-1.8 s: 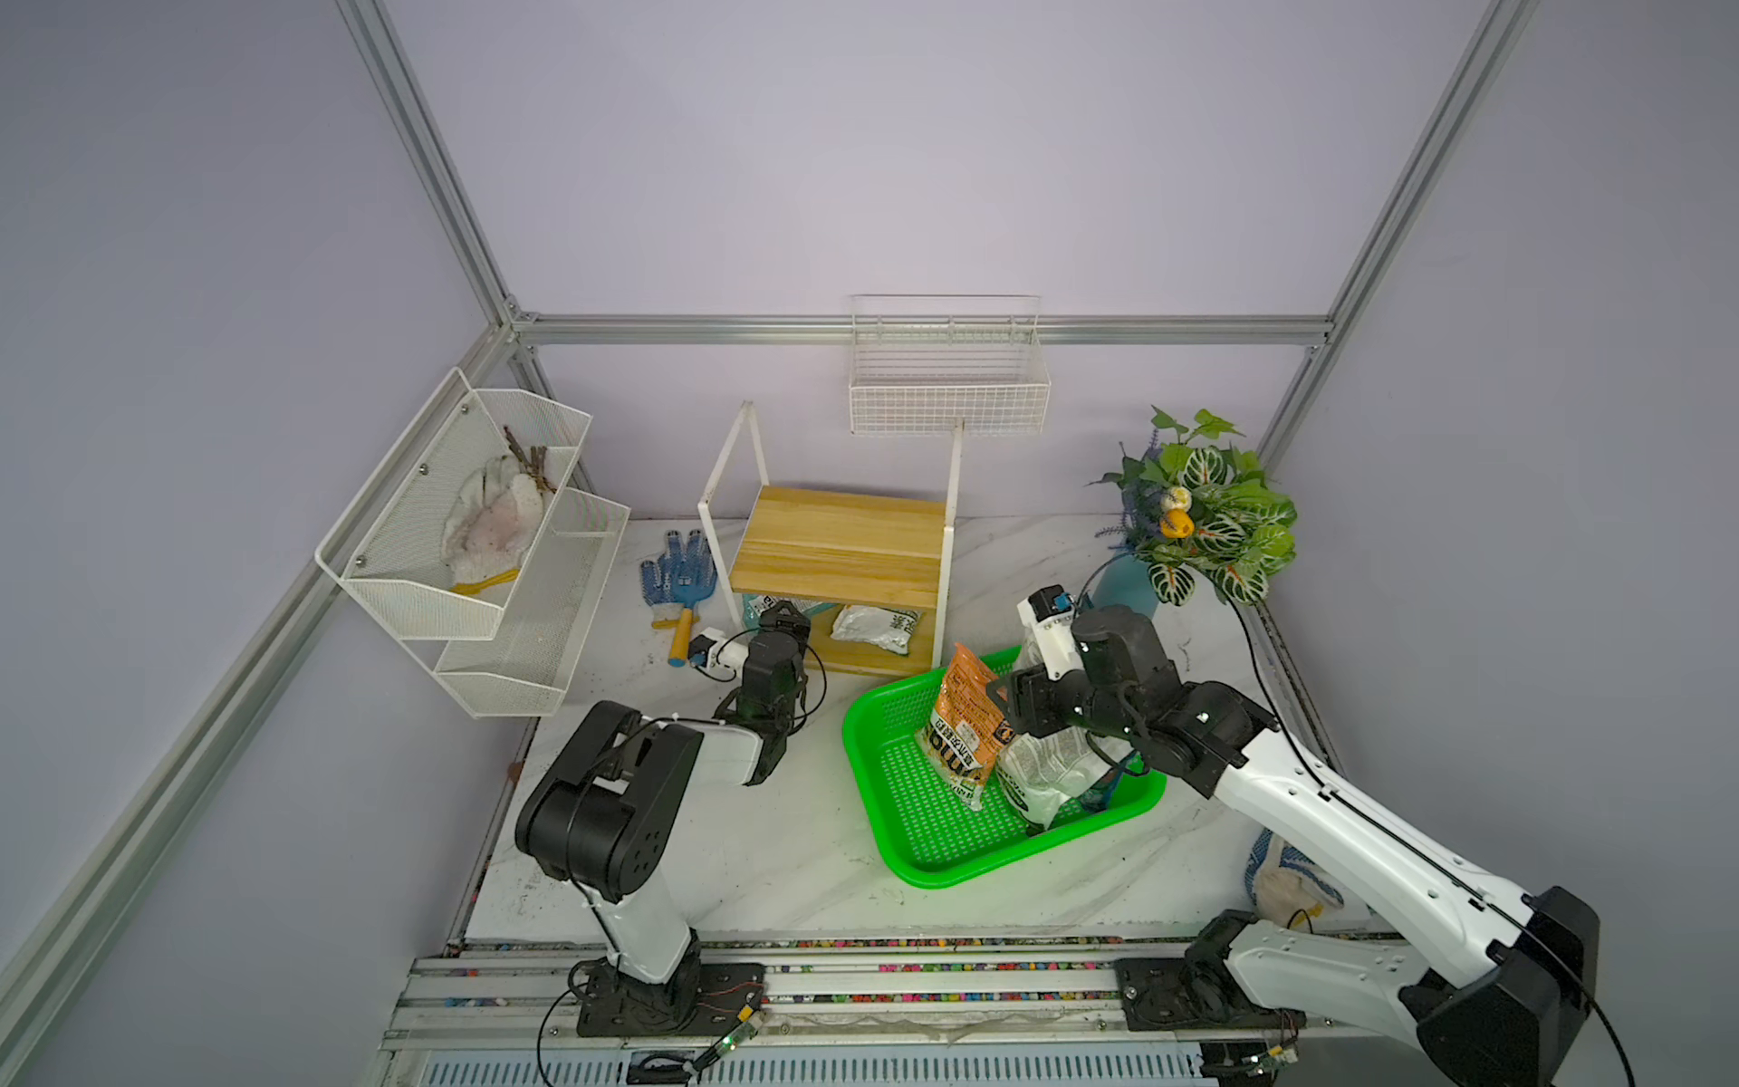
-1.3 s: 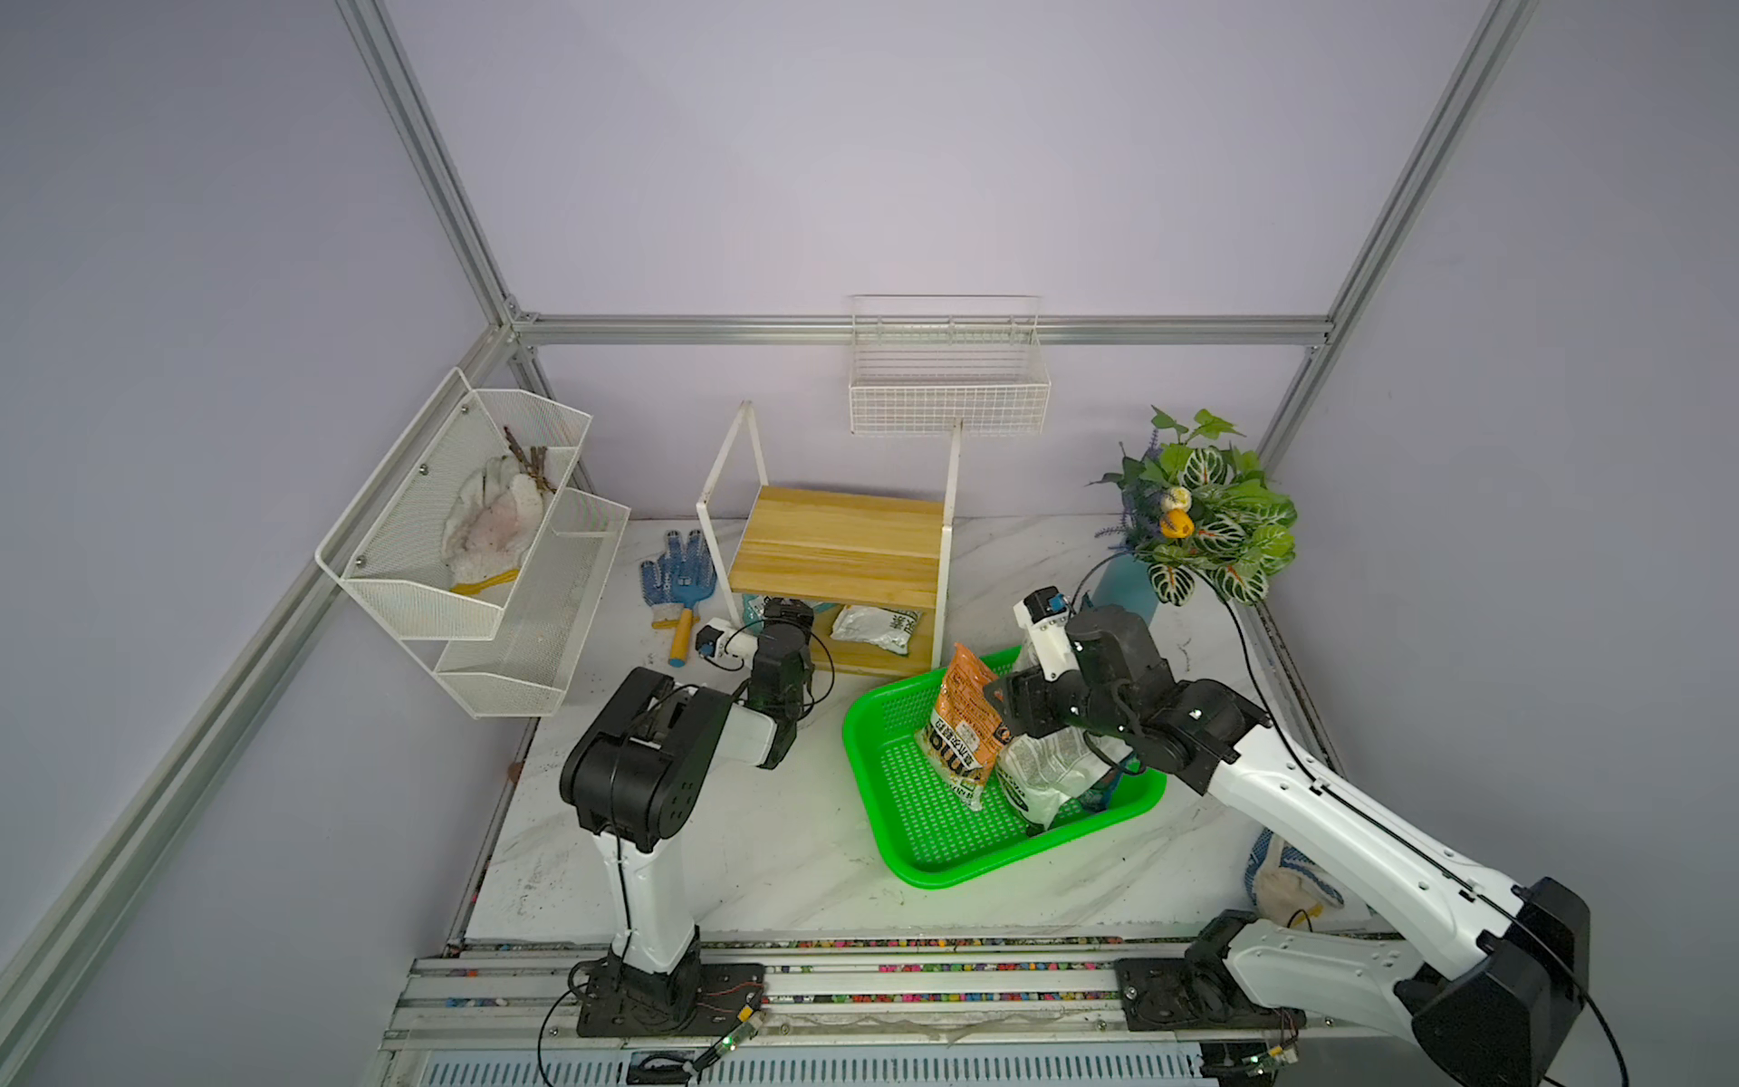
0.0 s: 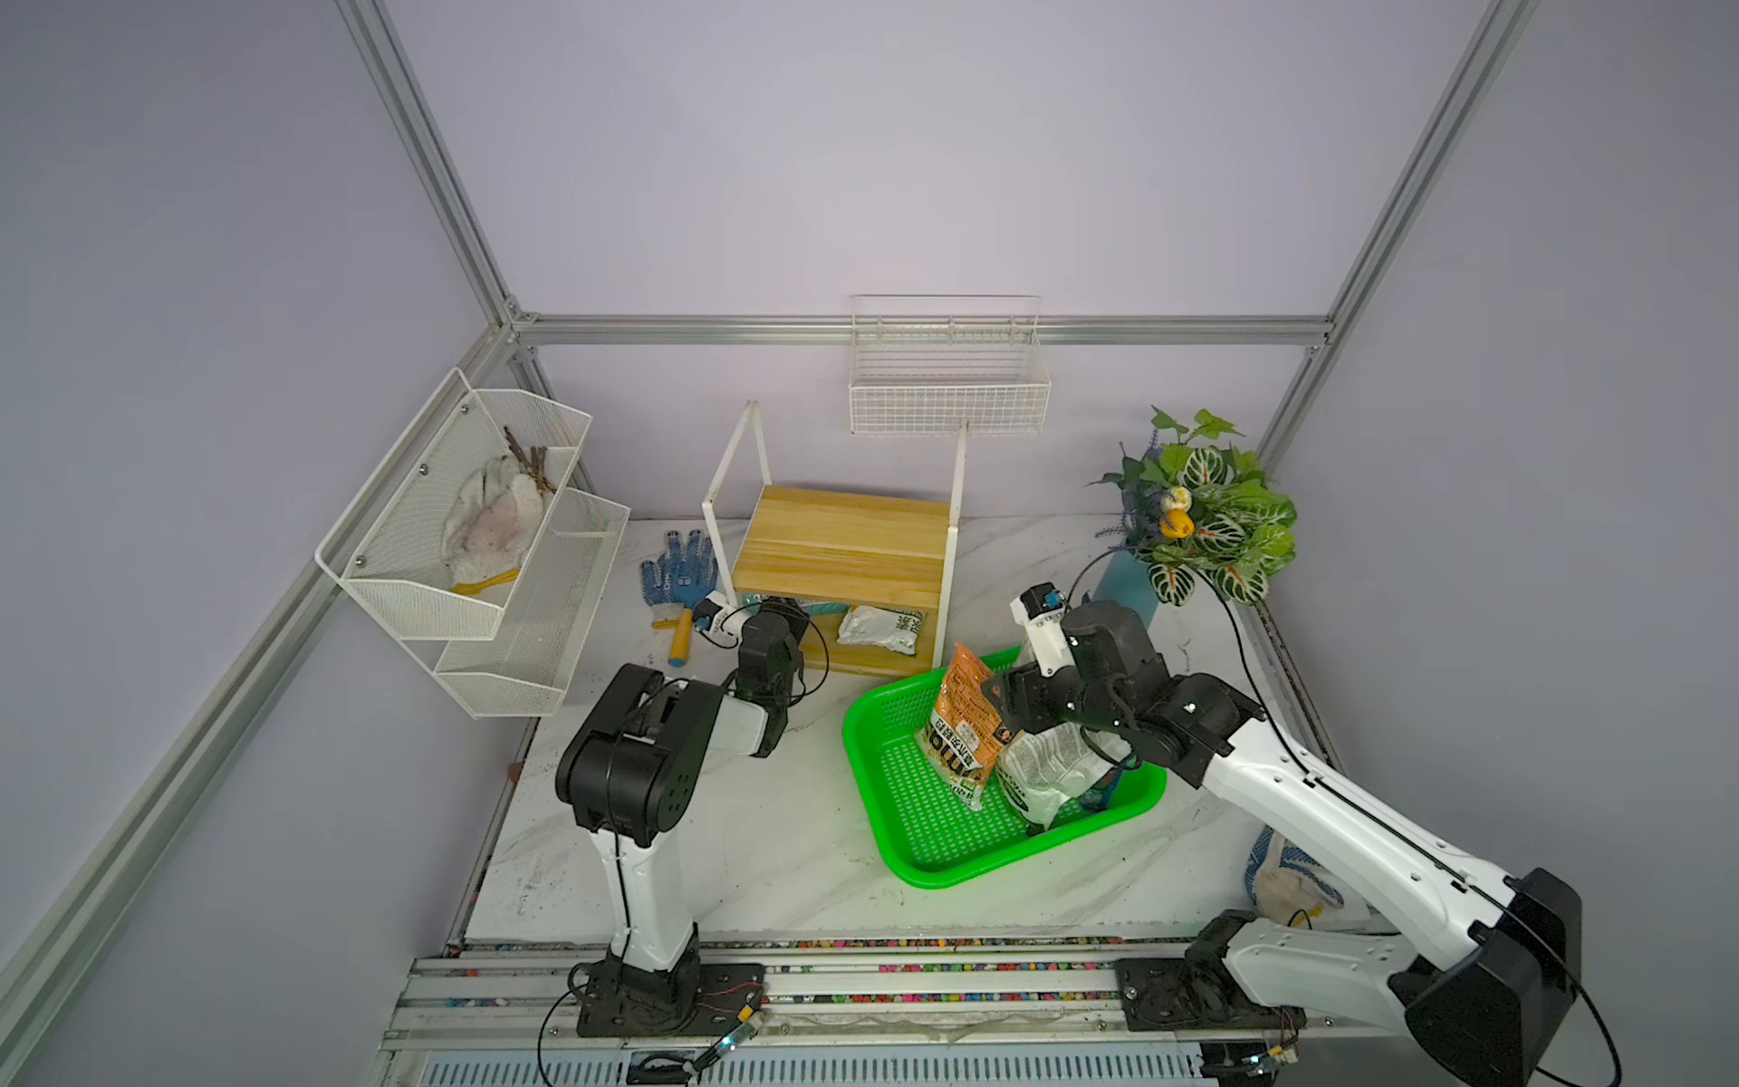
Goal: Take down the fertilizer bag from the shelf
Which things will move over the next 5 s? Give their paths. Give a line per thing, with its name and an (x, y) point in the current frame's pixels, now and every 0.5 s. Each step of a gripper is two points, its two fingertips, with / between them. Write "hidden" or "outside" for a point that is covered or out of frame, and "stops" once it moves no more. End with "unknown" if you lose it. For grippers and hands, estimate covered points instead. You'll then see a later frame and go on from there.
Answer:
teal and white bag: (799, 614) (818, 630) (826, 647) (831, 652) (822, 671) (814, 704) (819, 743) (880, 723) (931, 704) (931, 688) (904, 672)
green and white fertilizer bag: (878, 628) (899, 633) (913, 636) stops
robot's left gripper: (784, 595)/(786, 590) (794, 608)/(798, 604) (803, 632)/(809, 628) (816, 651)/(820, 648) (809, 679)/(816, 679) (800, 698)/(807, 699) (804, 737)/(811, 737) (844, 691)/(852, 693) (921, 677)/(928, 680) (923, 671)/(931, 674) (901, 657)/(909, 660)

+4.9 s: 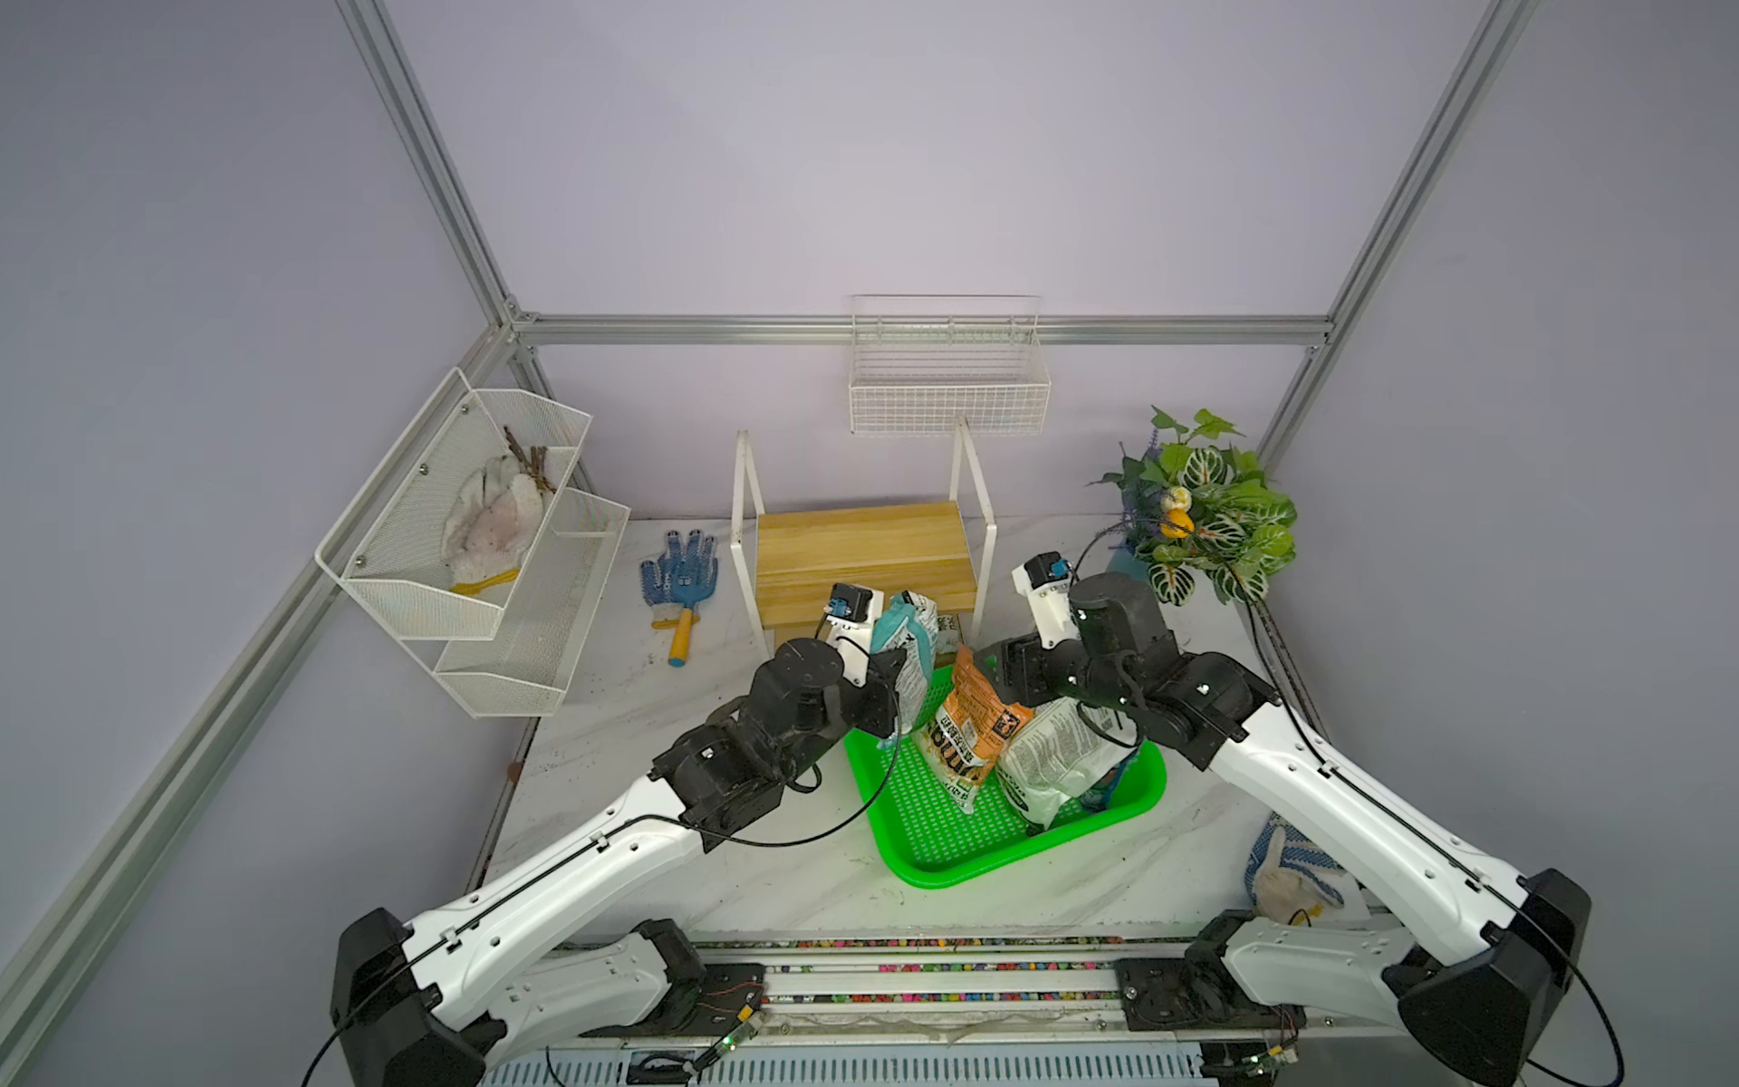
teal and white bag: (905, 666) (900, 697) (895, 728) (886, 742) stops
robot's left gripper: (896, 650)/(904, 653) (908, 695)/(916, 698) (869, 688)/(937, 706) (819, 651)/(895, 666) (688, 612)/(771, 600) (676, 595)/(750, 579) (658, 536)/(729, 523) (642, 511)/(713, 491) (711, 622)/(757, 588) (796, 651)/(822, 625) (816, 653)/(838, 627)

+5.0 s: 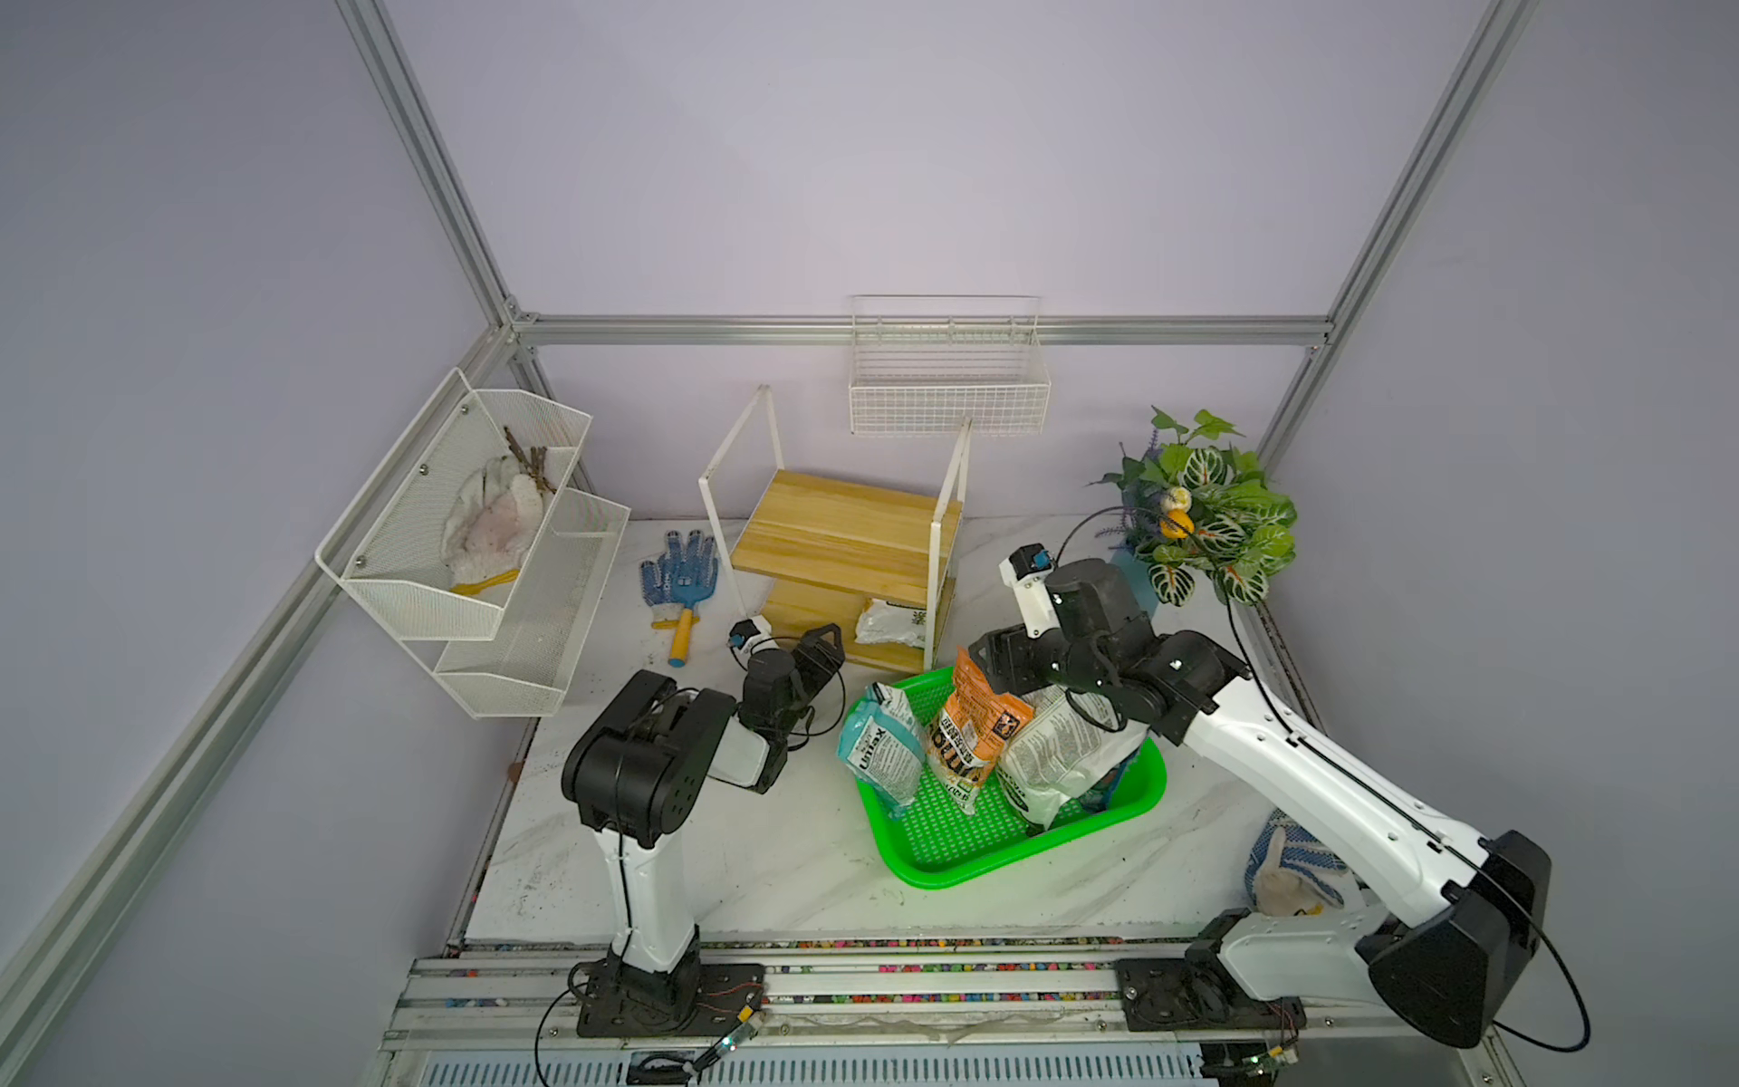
green and white fertilizer bag: (891, 622) (894, 620) (894, 620) (894, 620) (894, 617) (874, 613) (860, 629) (851, 646) (844, 659) (838, 671) (875, 689)
robot's left gripper: (816, 653)/(838, 627) (823, 637)/(845, 610) (849, 618)/(872, 595) (866, 623)/(892, 601) (886, 616)/(889, 614) (854, 596)/(855, 596) (837, 597)/(838, 596) (832, 618)/(833, 618) (814, 628)/(816, 628) (808, 635)/(809, 635) (887, 626)/(888, 626)
robot's right gripper: (972, 650)/(1017, 637) (969, 654)/(1014, 641) (970, 654)/(1015, 640) (975, 653)/(1021, 639) (976, 650)/(1022, 636) (976, 650)/(1021, 636) (969, 643)/(1014, 627) (921, 664)/(959, 637) (834, 689)/(867, 658) (838, 677)/(841, 674) (913, 672)/(916, 668)

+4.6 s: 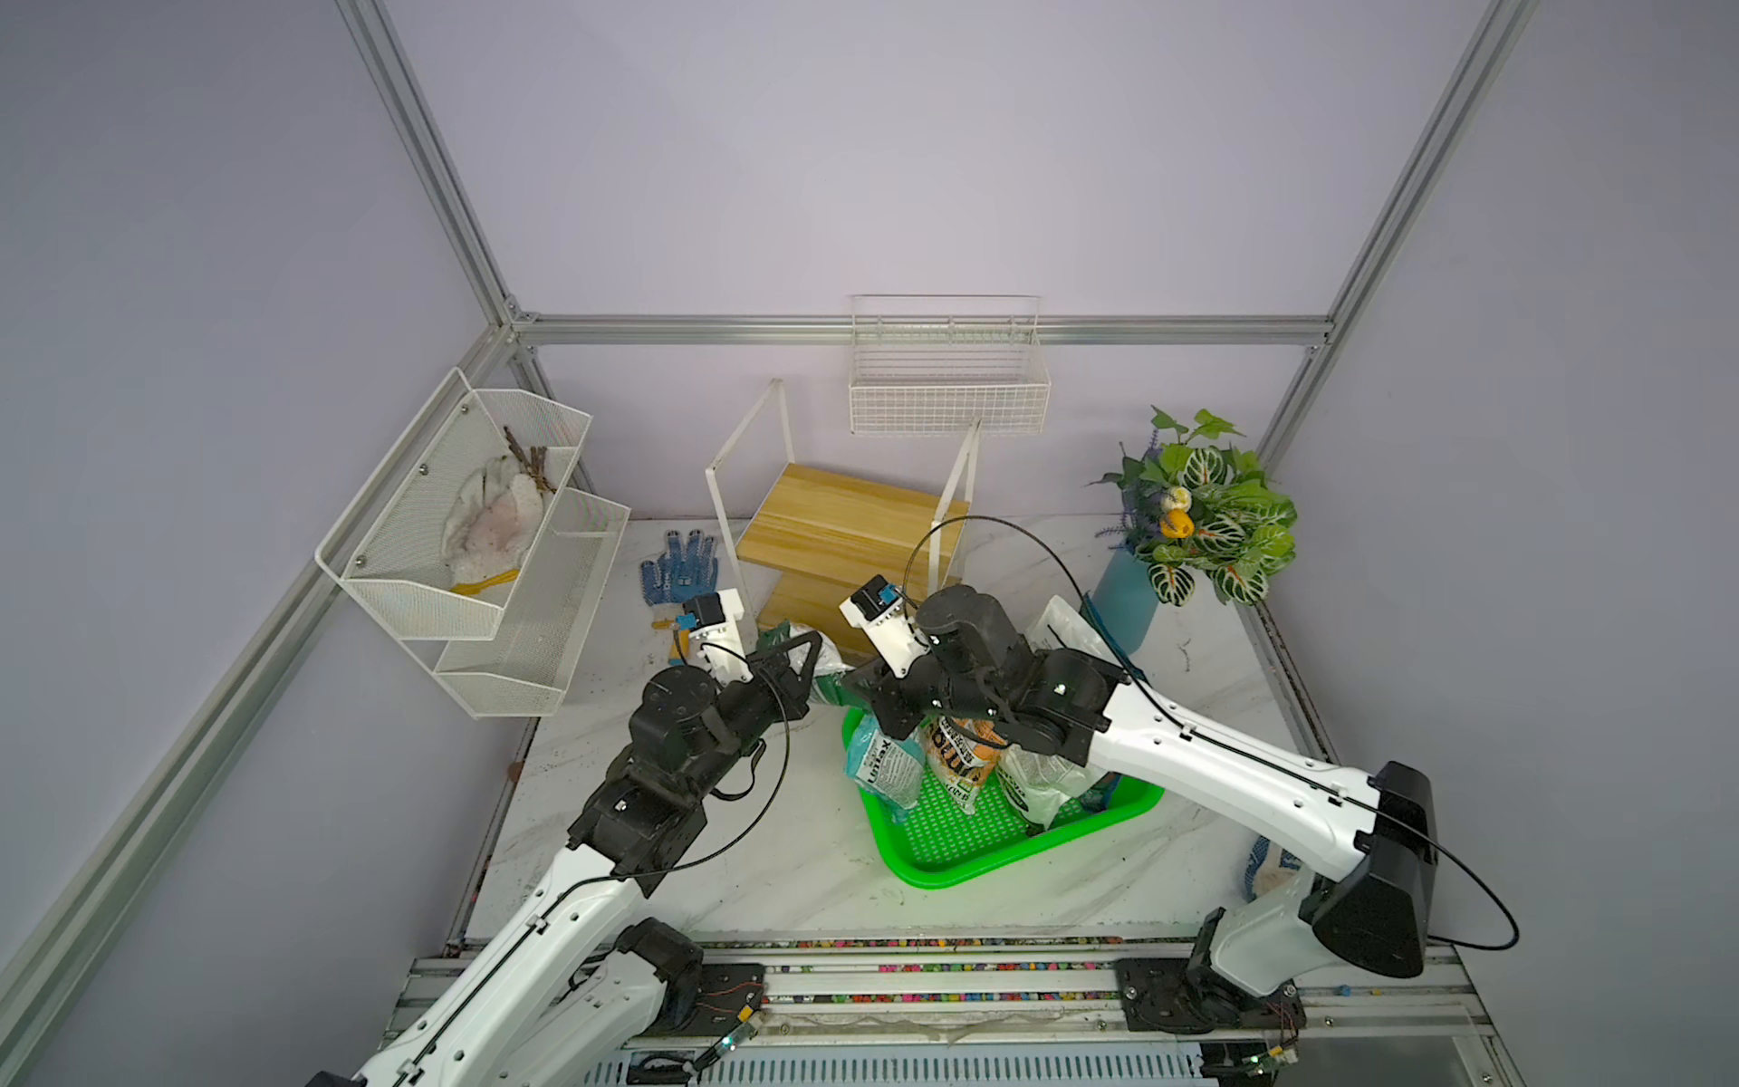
green and white fertilizer bag: (837, 674) (885, 693) (933, 712) (957, 732) (945, 756) (946, 750) (950, 736) stops
robot's left gripper: (817, 637)/(818, 637) (910, 625)/(911, 625) (968, 654)/(969, 654) (955, 705)/(956, 705) (934, 727)/(935, 726) (891, 746)/(893, 746) (900, 745)/(914, 742) (859, 699)/(922, 694) (807, 664)/(876, 658) stops
robot's right gripper: (847, 677)/(850, 674) (934, 671)/(938, 667) (1003, 694)/(1006, 690) (989, 730)/(992, 726) (962, 740)/(966, 737) (919, 763)/(922, 760) (943, 749)/(946, 747) (983, 667)/(988, 666) (990, 699)/(994, 698) (946, 694)/(992, 679) (951, 749)/(994, 731)

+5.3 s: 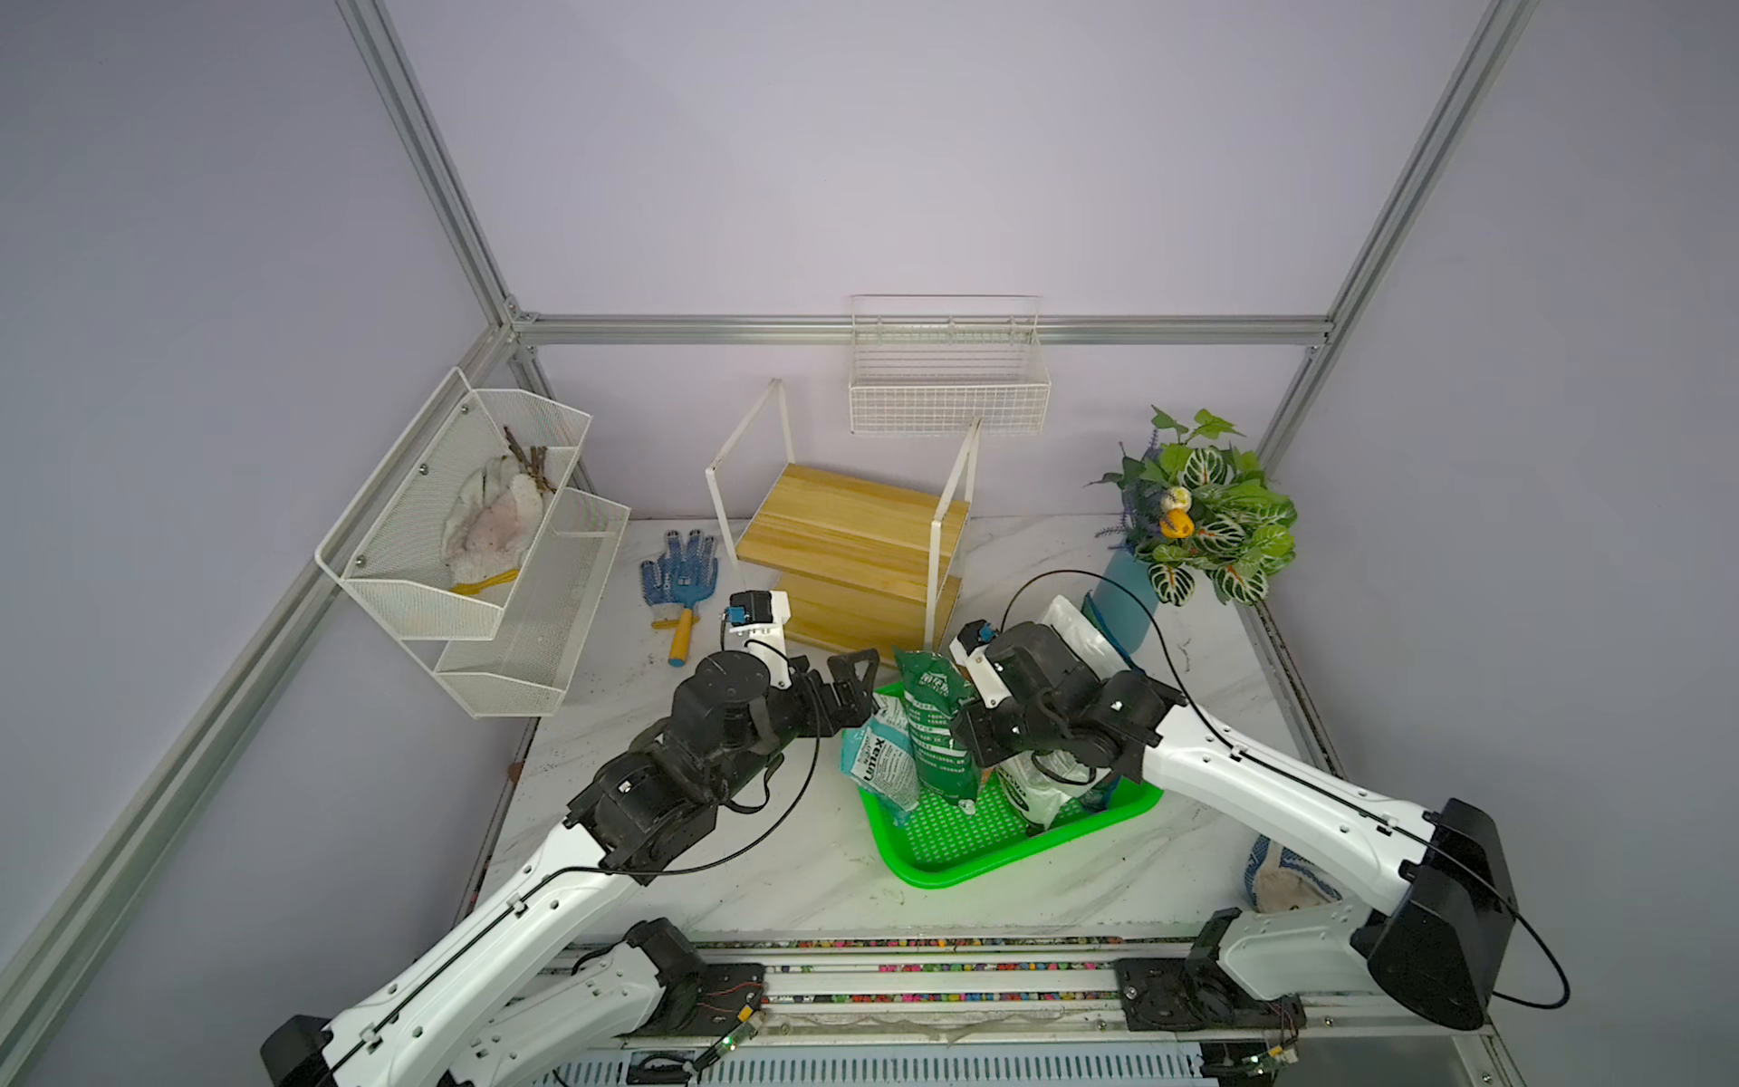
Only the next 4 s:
green and white fertilizer bag: (937, 726) (962, 750) (946, 773) (939, 775) (966, 777) stops
robot's left gripper: (808, 660)/(875, 655) (801, 657)/(870, 651) (798, 656)/(867, 650) (790, 656)/(860, 650) (773, 660)/(843, 652) (734, 667)/(807, 656) (652, 683)/(725, 666) (656, 673)/(724, 668) (670, 667)/(736, 665)
robot's right gripper: (951, 732)/(963, 727) (981, 757)/(985, 755) (966, 788)/(970, 786) (952, 792)/(978, 777) (1039, 618)/(1083, 613) (1207, 628)/(1230, 638) (1193, 679)/(1240, 707) (1161, 670)/(1210, 688) (1129, 642)/(1197, 657)

